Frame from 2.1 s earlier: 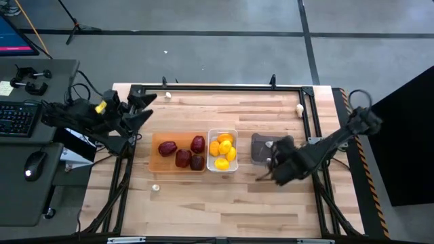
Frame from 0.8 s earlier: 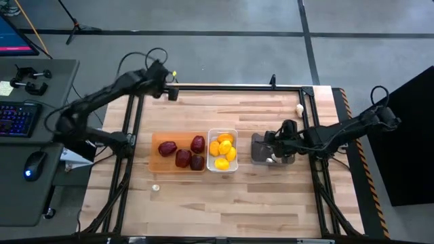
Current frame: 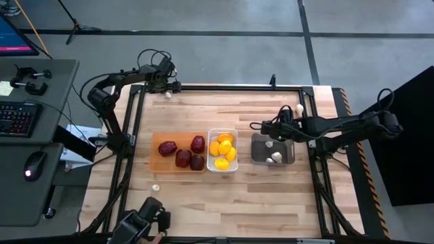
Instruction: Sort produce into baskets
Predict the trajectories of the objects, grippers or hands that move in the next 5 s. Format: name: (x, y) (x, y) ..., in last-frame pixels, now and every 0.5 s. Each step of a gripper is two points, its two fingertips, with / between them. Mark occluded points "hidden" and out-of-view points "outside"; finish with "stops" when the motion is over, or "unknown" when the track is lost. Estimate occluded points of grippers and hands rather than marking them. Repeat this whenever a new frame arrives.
small white garlic: (167, 96) (168, 96) hidden hidden hidden (263, 144) stops
robot's left gripper: (159, 93)/(173, 93) (163, 96)/(172, 96) (177, 90)/(177, 90) (226, 104)/(227, 105) (256, 137)/(257, 138) (264, 142)/(266, 147) (243, 130)/(245, 138) (216, 110)/(219, 115) (208, 100)/(210, 104) (188, 84)/(188, 89) (171, 72)/(168, 78)
robot's right gripper: (264, 125)/(274, 126) (264, 122)/(275, 123) (264, 122)/(275, 123) (269, 110)/(279, 110) (272, 105)/(279, 103) (269, 102)/(276, 100) (272, 107)/(281, 109) (288, 112)/(300, 111) (294, 107)/(304, 108) (290, 112)/(300, 113) (290, 114)/(291, 114)

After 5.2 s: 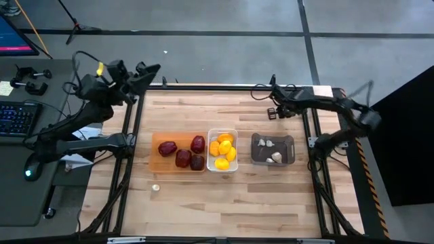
long-stemmed garlic bulb: hidden (267, 136) (264, 144) (261, 153) stops
small white garlic: (155, 188) (155, 188) hidden hidden (155, 188) (156, 188) (157, 188) (176, 181) (224, 161) (260, 149) (267, 148)
robot's left gripper: (161, 66)/(157, 73) (175, 69)/(172, 73) (199, 84)/(196, 87) (186, 168)/(185, 174) (151, 184)/(150, 196) (151, 182)/(150, 193) (155, 185)/(154, 196) (166, 187)/(166, 189) (225, 155)/(225, 158) (267, 147)/(268, 150) (261, 139)/(262, 149)
robot's right gripper: (283, 115)/(284, 115) (266, 138)/(267, 137) (267, 151)/(273, 146) (259, 139)/(266, 133) (246, 139)/(249, 135) (247, 139)/(250, 136) (247, 141)/(250, 136) (251, 140)/(252, 135) (265, 120)/(266, 115) (266, 116)/(269, 110) (268, 114)/(271, 109)

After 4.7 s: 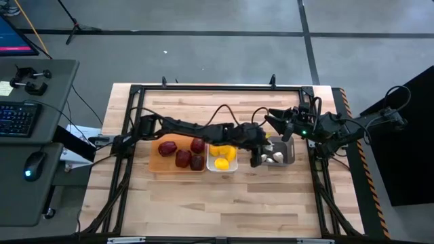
robot's left gripper: (270, 146)/(271, 152) (244, 132)/(245, 141) (196, 130)/(196, 130) (177, 131)/(177, 131) (175, 135)/(175, 135) (175, 135)/(175, 135) (175, 135)/(175, 135) (175, 135)/(175, 135) (175, 135)/(175, 135) (169, 132)/(169, 132) (168, 131)/(168, 131)
robot's right gripper: (265, 116)/(269, 110) (273, 112)/(276, 105) (264, 119)/(268, 112) (264, 121)/(264, 121) (266, 137)/(266, 136) (270, 143)/(270, 143) stops

